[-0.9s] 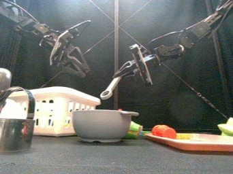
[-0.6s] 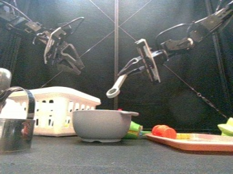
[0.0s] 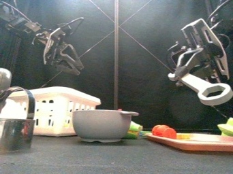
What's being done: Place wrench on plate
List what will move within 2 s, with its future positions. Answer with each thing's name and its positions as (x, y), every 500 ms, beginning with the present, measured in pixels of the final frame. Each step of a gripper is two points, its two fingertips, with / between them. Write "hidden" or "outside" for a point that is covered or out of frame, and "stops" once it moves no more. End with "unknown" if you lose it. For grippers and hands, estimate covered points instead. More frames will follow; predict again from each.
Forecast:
white plastic wrench: (202, 89) (203, 112) (205, 125) (210, 132) (213, 137)
right gripper: (175, 78)/(178, 84) (181, 98)/(185, 104) (183, 102)/(201, 113) (187, 100)/(202, 113) (190, 100)/(202, 113)

